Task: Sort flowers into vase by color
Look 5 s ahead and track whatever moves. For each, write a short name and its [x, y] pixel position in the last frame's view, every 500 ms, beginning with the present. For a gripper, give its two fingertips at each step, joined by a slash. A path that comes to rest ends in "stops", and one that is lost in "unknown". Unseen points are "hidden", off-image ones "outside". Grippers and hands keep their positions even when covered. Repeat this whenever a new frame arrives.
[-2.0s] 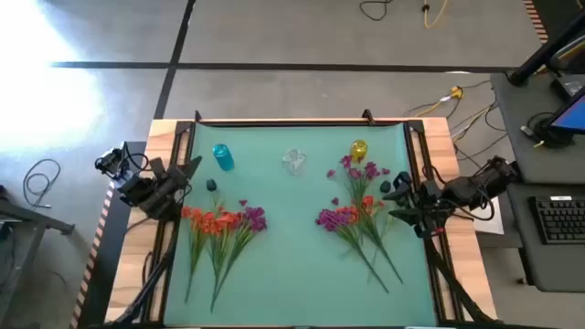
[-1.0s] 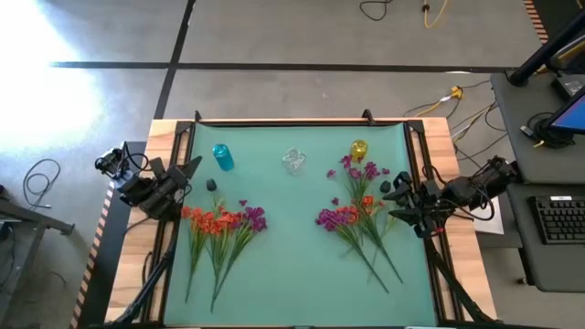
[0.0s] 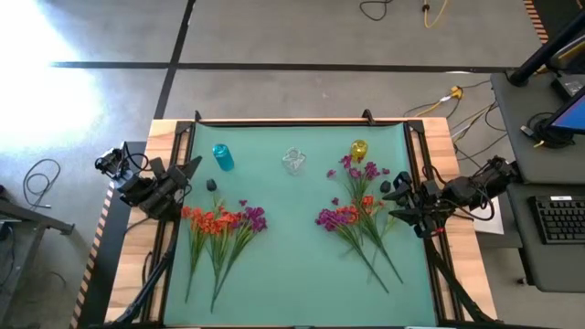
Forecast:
robot's left gripper: [201, 157]/[201, 157] [201, 157]/[201, 157] [201, 157]/[201, 157] [201, 157]/[201, 157] [201, 157]/[201, 157] [201, 157]/[201, 157] [201, 157]/[201, 157] [201, 157]/[201, 157] [201, 157]/[201, 157] [208, 197]/[208, 197] [227, 225]/[227, 225]
robot's right gripper: [385, 214]/[380, 202] [385, 214]/[380, 202] [385, 214]/[380, 202] [385, 214]/[380, 202] [385, 214]/[380, 202] [385, 214]/[380, 202] [385, 214]/[380, 201] [383, 191]/[381, 181] stops

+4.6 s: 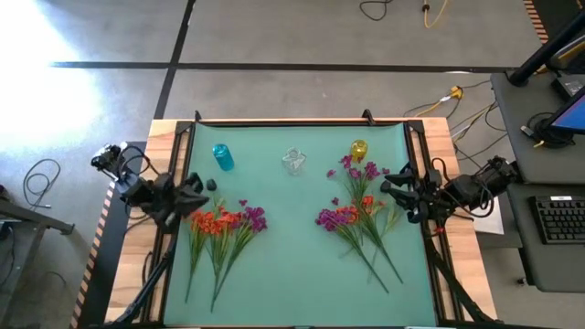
robot's left gripper: [209, 202]/[209, 202] [229, 232]/[229, 232] [248, 249]/[248, 249] [251, 246]/[251, 246] [245, 238]/[245, 238] [241, 249]/[241, 249] [242, 247]/[242, 247] [239, 242]/[246, 246] [237, 240]/[248, 247] [237, 240]/[248, 246] [243, 243]/[249, 247]

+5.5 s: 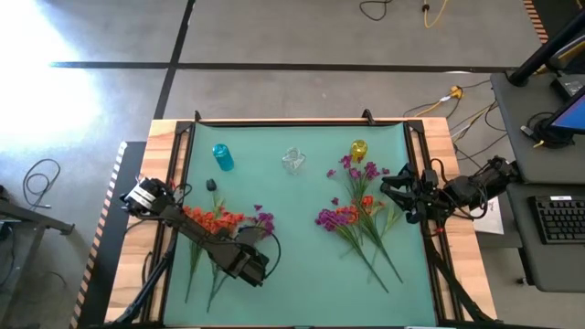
purple flower stem: [250, 241] [262, 235] [268, 220] [266, 191] [236, 141] [239, 123] [259, 118] [272, 116] [285, 114] [291, 122] [296, 133]
robot's left gripper: [247, 246]/[247, 246] [249, 244]/[249, 244] [269, 219]/[269, 219] [266, 183]/[266, 183] [230, 129]/[230, 129] [242, 131]/[242, 131] [277, 115]/[277, 115] [288, 117]/[288, 117] [291, 123]/[291, 123] [293, 128]/[298, 135] [290, 135]/[298, 148]

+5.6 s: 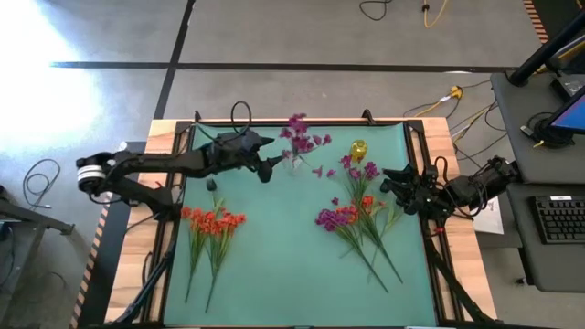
orange flower stem: [367, 225] [367, 225] [367, 225] [367, 225] [367, 225] [367, 225] [367, 225] [367, 226] [372, 230] [383, 221] [380, 212]
purple flower stem: [346, 235] [346, 235] [346, 235] [346, 235] [346, 235] [346, 235] [346, 235] [346, 235] [347, 240] [355, 245] [360, 248]
robot's left gripper: [274, 141]/[283, 156] [251, 166]/[262, 177] [239, 201]/[249, 217] [239, 208]/[249, 226] stops
robot's right gripper: [381, 182]/[381, 174] [381, 183]/[381, 176] [375, 201]/[372, 194] [369, 207]/[375, 202] [373, 237]/[381, 230] [370, 238]/[378, 231] [367, 237]/[379, 227] [368, 239]/[376, 231] [376, 238]/[377, 237] [402, 239]/[402, 238] [382, 213]/[382, 213]

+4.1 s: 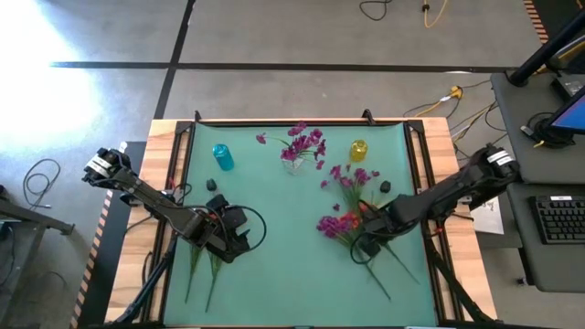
orange flower stem: [373, 231] [386, 219] [374, 211] [364, 208] [360, 197] [360, 207] [355, 210] [346, 193] [353, 161] [379, 115] [384, 103]
purple flower stem: [352, 194] [360, 187] [340, 189] [327, 192] [321, 187] [323, 197] [308, 210] stops
purple flower stem: [347, 241] [356, 246] stops
robot's left gripper: [240, 211]/[250, 229] [240, 211]/[250, 229] [241, 210]/[250, 228] [247, 213]/[255, 231] [268, 219]/[272, 241] [273, 218]/[277, 240] [302, 208]/[306, 229] [294, 212]/[297, 233] [266, 216]/[268, 238] [251, 199]/[257, 219] [245, 186]/[255, 205]
robot's right gripper: [378, 240]/[379, 240] [404, 232]/[404, 232] [378, 212]/[379, 212] [384, 212]/[384, 212] [375, 204]/[375, 203] [375, 215]/[375, 215] [371, 216]/[371, 216] [362, 210]/[362, 210] [349, 175]/[349, 175] [372, 122]/[372, 122] [376, 112]/[376, 112]

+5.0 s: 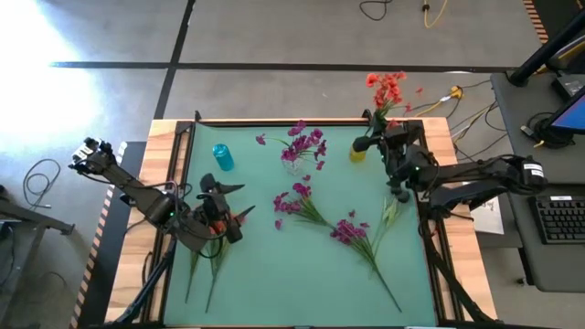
orange flower stem: [384, 103] [385, 104] [387, 104] [384, 105] [382, 107] [375, 111] [371, 112] stops
robot's left gripper: [245, 186]/[255, 205] [245, 186]/[255, 204] [244, 184]/[254, 203] [244, 184]/[254, 203] [244, 184]/[254, 202] [244, 184]/[254, 202] [244, 184]/[254, 203] [244, 184]/[254, 202] [249, 197]/[256, 215] [235, 229]/[242, 244] [215, 256]/[227, 268]
robot's right gripper: [376, 112]/[376, 112] [378, 112]/[378, 112] [378, 111]/[378, 111] [377, 112]/[377, 112] [372, 114]/[375, 113] [368, 117]/[377, 115] [362, 125]/[376, 121] [356, 145]/[368, 140] [336, 180]/[342, 172] [337, 206]/[343, 196] [337, 208]/[343, 197]

